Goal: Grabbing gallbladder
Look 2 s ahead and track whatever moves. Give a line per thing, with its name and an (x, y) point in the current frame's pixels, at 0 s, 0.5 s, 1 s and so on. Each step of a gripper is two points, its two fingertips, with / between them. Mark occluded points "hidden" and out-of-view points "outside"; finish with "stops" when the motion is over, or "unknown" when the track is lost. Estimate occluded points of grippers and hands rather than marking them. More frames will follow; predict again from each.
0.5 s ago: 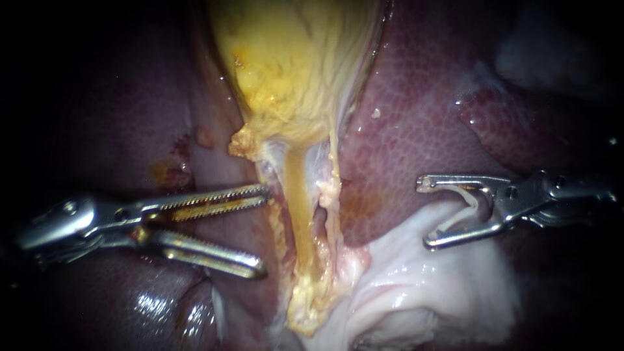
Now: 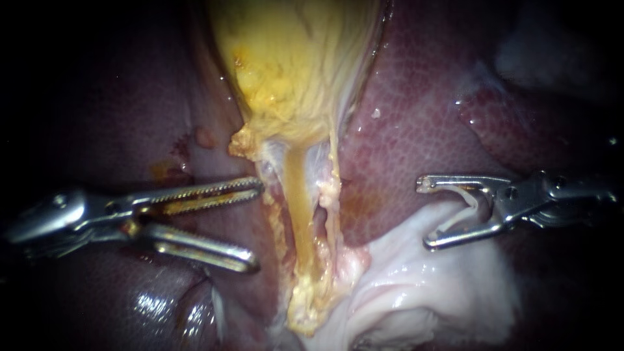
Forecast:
left gripper: (262, 186)/(255, 264) (217, 114)/(215, 188) (244, 117)/(247, 184) (252, 134)/(254, 169) (258, 147)/(260, 156)

